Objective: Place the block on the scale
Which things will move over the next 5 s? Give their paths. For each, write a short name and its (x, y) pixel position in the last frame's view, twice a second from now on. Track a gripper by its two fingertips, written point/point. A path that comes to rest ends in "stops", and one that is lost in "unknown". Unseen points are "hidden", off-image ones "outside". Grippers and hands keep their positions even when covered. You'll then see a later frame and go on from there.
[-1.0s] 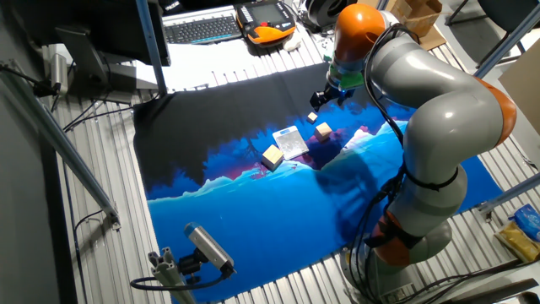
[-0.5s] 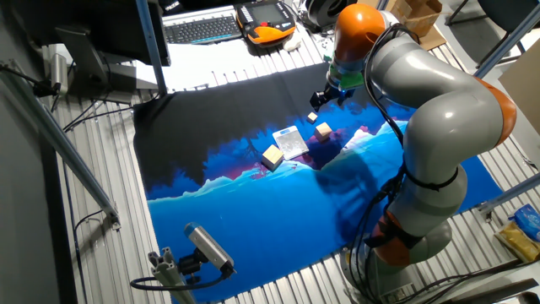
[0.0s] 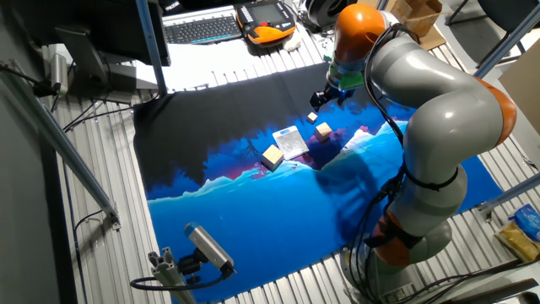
gripper: (317, 108)/(338, 103) (319, 108)/(336, 106) (323, 108)/(331, 108) (327, 108)/(327, 108) (327, 108)/(327, 108) (327, 108)/(327, 108) (327, 108)/(327, 108) (327, 108)/(327, 108) (327, 108)/(327, 108) (322, 107)/(326, 106) (315, 115)/(328, 111)

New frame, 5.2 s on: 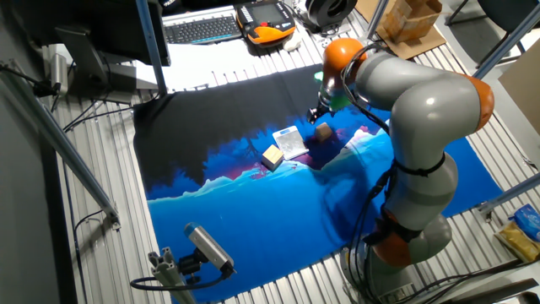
medium wooden block: (323, 132) (323, 132) (323, 132) (323, 132) (322, 132) (321, 130) (313, 129) (304, 133) (300, 135) (298, 136) (295, 137)
gripper: (314, 119)/(329, 114) (313, 128)/(332, 121) (312, 133)/(330, 127) (316, 131)/(327, 126) (317, 131)/(327, 126) (317, 126)/(328, 125) (309, 123)/(320, 125) (300, 126)/(311, 128) (297, 128)/(309, 132) (295, 130)/(306, 135) (292, 130)/(302, 136)

